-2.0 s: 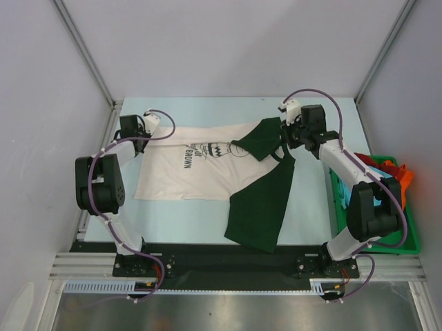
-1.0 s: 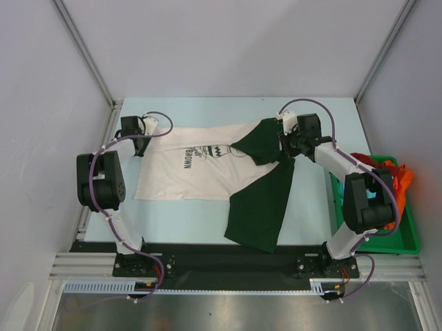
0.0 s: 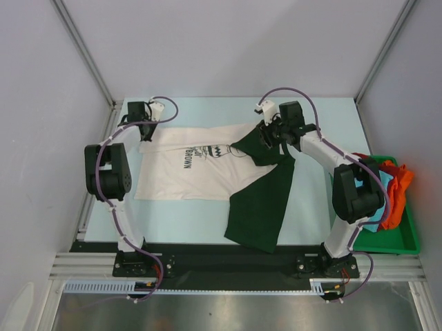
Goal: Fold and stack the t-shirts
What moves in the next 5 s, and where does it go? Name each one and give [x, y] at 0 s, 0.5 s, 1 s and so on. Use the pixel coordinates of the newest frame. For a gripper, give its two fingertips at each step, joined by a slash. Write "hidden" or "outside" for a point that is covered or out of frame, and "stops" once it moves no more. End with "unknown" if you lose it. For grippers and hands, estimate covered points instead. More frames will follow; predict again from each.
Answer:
robot's left gripper: [148, 135]/[148, 135] [153, 146]/[153, 146] [147, 159]/[147, 159] [159, 161]/[159, 161] [166, 172]/[166, 172] [166, 175]/[166, 175] [168, 175]/[168, 175] [169, 173]/[169, 173] [164, 138]/[164, 138] [161, 138]/[162, 138] [160, 138]/[160, 138]
robot's right gripper: [261, 142]/[268, 136] [258, 142]/[265, 136] [258, 147]/[265, 141] [262, 168]/[267, 160] [258, 167]/[262, 158] [259, 160]/[259, 160] [255, 157]/[255, 157] [242, 164]/[246, 157] [263, 138]/[269, 133] [272, 143]/[277, 139] [274, 137]/[276, 136]

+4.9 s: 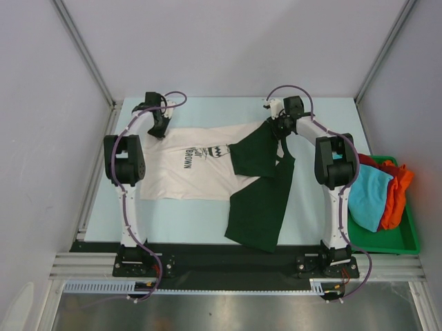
robot's left gripper: [160, 138]/[160, 139] [159, 136]/[159, 136] [160, 128]/[160, 128] [151, 127]/[160, 132] [157, 148]/[168, 154] [155, 168]/[164, 172] [152, 177]/[161, 182] [149, 178]/[158, 183] [146, 185]/[154, 189] [141, 181]/[149, 184] [135, 185]/[142, 187]
robot's right gripper: [273, 138]/[276, 136] [274, 137]/[277, 136] [278, 138]/[282, 136] [289, 133]/[297, 127] [273, 193]/[274, 182] [267, 236]/[263, 227] [273, 247]/[269, 240] [272, 252]/[267, 244] [269, 245]/[269, 245] [271, 231]/[271, 231] [275, 227]/[275, 227]

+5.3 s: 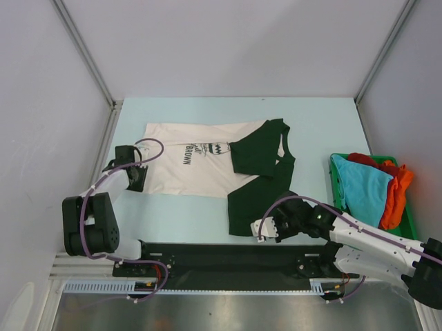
cream and dark green t-shirt: [223, 171] [223, 171] [222, 166] [221, 160] [218, 153] [217, 151] [216, 150] stops
robot's left gripper: [132, 188]/[139, 189] [138, 190]/[138, 190] [138, 189]/[138, 189] [139, 168]/[139, 168] [139, 159]/[139, 159] [138, 156]/[138, 156] [136, 151]/[136, 151] [137, 144]/[137, 144] [141, 138]/[141, 138] [138, 145]/[142, 146] [146, 156]/[150, 158]
robot's right gripper: [276, 228]/[276, 228] [275, 229]/[275, 229] [279, 203]/[279, 203] [273, 172]/[273, 172] [279, 135]/[279, 135] [289, 129]/[289, 129] [288, 121]/[288, 121] [286, 118]/[286, 118] [285, 115]/[285, 115] [277, 117]/[285, 111] [262, 148]/[269, 141]

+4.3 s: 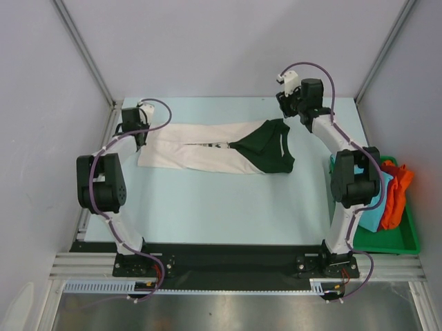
robot's left gripper: [136, 136]/[140, 138] [145, 153]/[149, 154] [148, 159]/[152, 161] [150, 160]/[154, 162] [150, 160]/[153, 162] [148, 161]/[152, 163] [140, 160]/[154, 166] [136, 160]/[149, 161] [142, 162]/[145, 162] [142, 165]/[142, 165] [139, 173]/[139, 173]
robot's right gripper: [280, 108]/[289, 102] [263, 145]/[270, 138] [260, 149]/[266, 142] [258, 152]/[264, 145] [260, 143]/[260, 143] [244, 122]/[249, 115] [271, 143]/[280, 134] [273, 167]/[281, 160] [274, 168]/[283, 161] [278, 173]/[286, 167] [285, 175]/[285, 175]

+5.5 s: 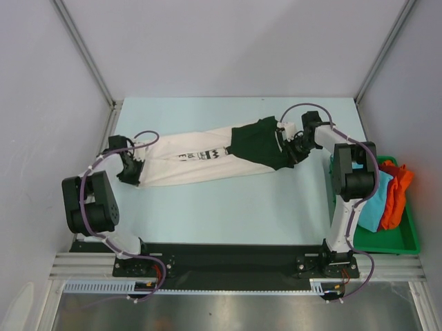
cream and dark green t-shirt: [213, 153] [213, 156] [213, 156] [213, 156] [213, 156] [215, 155] [217, 156] [220, 163] [222, 170] [226, 172] [226, 172]
robot's left gripper: [137, 185]/[137, 185] [134, 191]/[143, 193] [147, 189]/[155, 194] [151, 190]/[158, 195] [156, 194]/[159, 196] [158, 194]/[158, 194] [177, 208]/[177, 208] [204, 223]/[204, 223] [226, 232]/[226, 232] [241, 212]/[244, 227] [202, 176]/[212, 181]
robot's right gripper: [290, 165]/[290, 165] [288, 159]/[291, 157] [293, 136]/[302, 131] [268, 137]/[276, 133] [267, 134]/[275, 130] [265, 130]/[265, 130] [260, 119]/[260, 119] [250, 113]/[250, 113] [242, 109]/[242, 109] [243, 102]/[259, 93] [256, 118]/[273, 114]

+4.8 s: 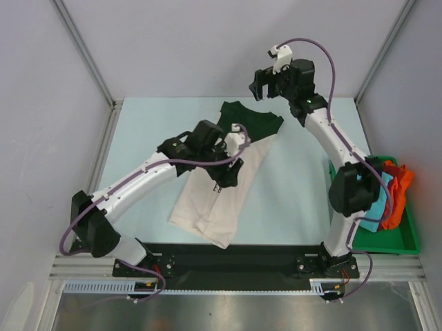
robot's left gripper: [228, 173]/[237, 184] [177, 182]/[189, 182] [176, 199]/[186, 198] [181, 202]/[181, 202] [191, 206]/[191, 206] [202, 213]/[202, 213] [188, 198]/[202, 202] [184, 217]/[197, 215] [190, 224]/[199, 221] [194, 227]/[200, 225] [197, 228]/[197, 228]
robot's right gripper: [251, 88]/[270, 79] [275, 140]/[291, 142] [278, 138]/[287, 141] [272, 130]/[274, 130] [269, 121]/[269, 121] [260, 113]/[260, 113] [266, 114]/[279, 118] [261, 181]/[272, 186] [252, 217]/[262, 220] [248, 228]/[255, 230] [254, 230]/[254, 230]

